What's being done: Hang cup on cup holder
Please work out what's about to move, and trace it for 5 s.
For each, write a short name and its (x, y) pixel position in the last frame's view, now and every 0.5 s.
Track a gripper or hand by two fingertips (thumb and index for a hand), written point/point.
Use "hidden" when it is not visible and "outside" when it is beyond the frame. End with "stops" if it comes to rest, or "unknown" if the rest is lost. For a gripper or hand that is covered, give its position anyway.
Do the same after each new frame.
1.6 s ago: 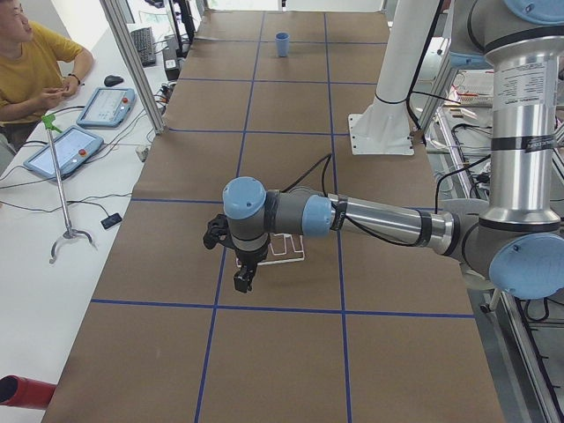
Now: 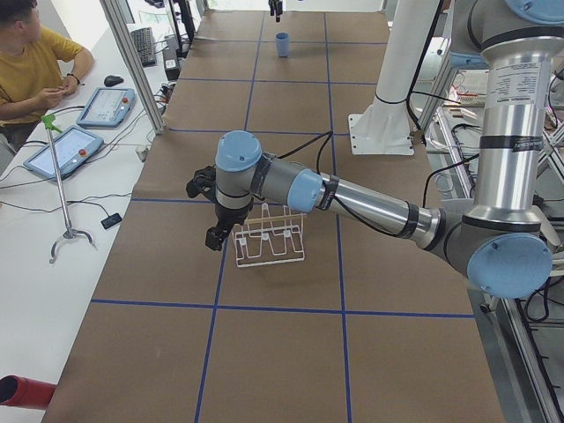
light blue cup: (282, 44) (282, 44) (282, 44) (281, 43) (277, 41) (270, 36) (264, 31) (260, 24) (263, 15) (271, 11) (283, 14)
robot's left gripper: (218, 248)/(239, 225) (215, 249)/(237, 226) (215, 249)/(237, 227) (217, 251)/(239, 228) (217, 250)/(239, 227) (210, 237)/(234, 217) (207, 198)/(228, 180) (224, 154)/(239, 133) (247, 122)/(255, 97) (269, 104)/(273, 77) (286, 90)/(288, 64)
robot's right gripper: (277, 24)/(271, 18) (280, 33)/(274, 27) (281, 39)/(275, 34) (277, 39)/(276, 38) (273, 34)/(273, 34) (263, 29)/(263, 29) (259, 24)/(258, 24) (257, 17)/(257, 17) (259, 9)/(259, 9) (267, 5)/(267, 5) (278, 9)/(278, 10)

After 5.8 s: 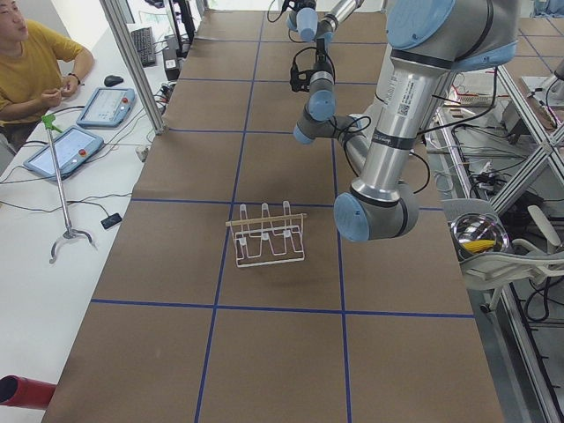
light blue cup: (307, 24) (317, 38) (320, 43) (322, 45) (323, 47) (323, 48) (323, 48) (323, 48) (323, 48) (323, 48) (312, 55)
human hand on the left: (57, 91)/(62, 94) (60, 86)/(65, 89) (60, 86)/(66, 88) (60, 87)/(66, 89) (61, 90)/(65, 92) (61, 92)/(65, 94) (60, 92)/(65, 94) (50, 83)/(55, 84) (28, 64)/(33, 63) (6, 46)/(11, 42) (6, 43)/(11, 40)
robot's left gripper: (320, 66)/(320, 42) (322, 62)/(321, 39) (318, 67)/(317, 45) (318, 68)/(317, 45) (320, 68)/(319, 46) (321, 68)/(319, 46) (321, 67)/(320, 47) (321, 65)/(320, 49) (321, 66)/(321, 50) (321, 65)/(321, 49) (309, 68)/(309, 51)
robot's right gripper: (302, 30)/(301, 31) (312, 47)/(312, 48) (315, 48)/(314, 49) (317, 53)/(316, 54) (317, 55)/(317, 56) (317, 57)/(316, 57) (316, 56)/(316, 57) (318, 51)/(313, 59) (316, 44)/(306, 62) (294, 46)/(286, 58) (267, 39)/(264, 44)

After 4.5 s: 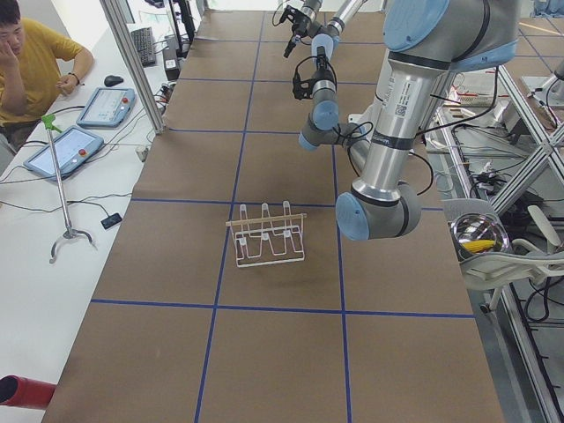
light blue cup: (323, 48) (311, 55) (300, 63) (289, 70) (286, 94) (284, 119) (278, 140) (262, 157) (243, 172) (236, 183) (238, 188)
human hand on the left: (4, 44)/(9, 41) (6, 43)/(11, 39) (7, 42)/(14, 38) (9, 42)/(16, 37) (9, 44)/(17, 38) (9, 47)/(17, 40) (10, 48)/(17, 42) (12, 51)/(19, 45) (15, 55)/(22, 48) (20, 59)/(27, 53) (45, 77)/(52, 76)
robot's left gripper: (320, 65)/(320, 49) (308, 69)/(308, 52) (295, 73)/(297, 54) (289, 77)/(292, 58) (280, 98)/(286, 82) (281, 122)/(287, 108) (276, 140)/(283, 127) (259, 157)/(267, 144) (234, 173)/(243, 159) (227, 185)/(236, 171) (228, 191)/(236, 175)
robot's right gripper: (291, 46)/(284, 58) (265, 38)/(263, 42) (261, 26)/(260, 25) (265, 24)/(264, 18) (271, 25)/(270, 17) (276, 15)/(274, 7) (278, 7)/outside stops

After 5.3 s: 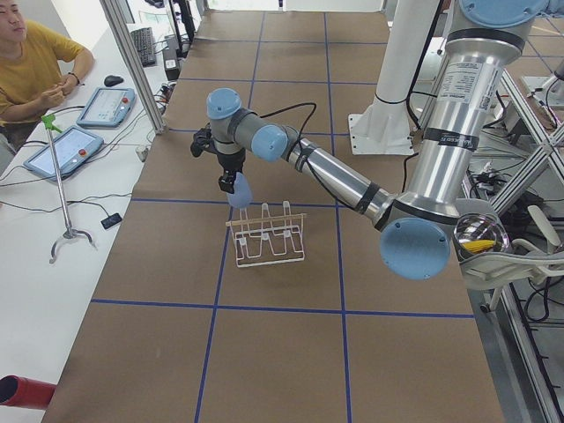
light blue cup: (239, 190) (237, 194) (235, 197) (237, 202) (239, 207) (240, 212) (240, 216) (241, 219) (241, 219) hidden hidden
human hand on the left: (58, 86)/(64, 88) (57, 87)/(64, 89) (56, 88)/(63, 89) (56, 88)/(63, 89) (56, 88)/(63, 90) (56, 88)/(63, 90) (56, 89)/(63, 90) (57, 88)/(63, 89) (50, 81)/(56, 80) (27, 63)/(35, 60) (6, 47)/(14, 40)
robot's left gripper: (231, 192)/(239, 176) (232, 193)/(240, 177) (229, 199)/(237, 183) (232, 203)/(240, 188) (232, 209)/(240, 193) (232, 216)/(239, 201) (230, 216)/(238, 200) (225, 209)/(236, 189) (206, 224)/(222, 203) (218, 272)/(235, 246) (241, 294)/(254, 265)

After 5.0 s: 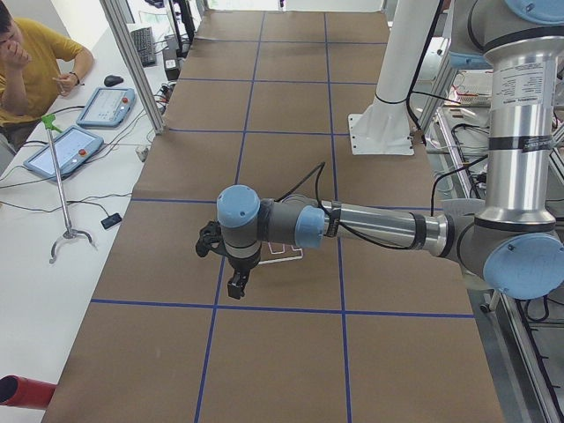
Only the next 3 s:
human hand on the left: (6, 47)/(14, 41) (12, 46)/(20, 37) (13, 46)/(22, 37) (19, 51)/(28, 46) (34, 64)/(42, 61) (50, 77)/(56, 77) (60, 85)/(66, 87)
robot's left gripper: (241, 293)/(253, 265) (249, 302)/(260, 272) (251, 303)/(262, 273) (255, 305)/(266, 275) (259, 308)/(269, 278) stops

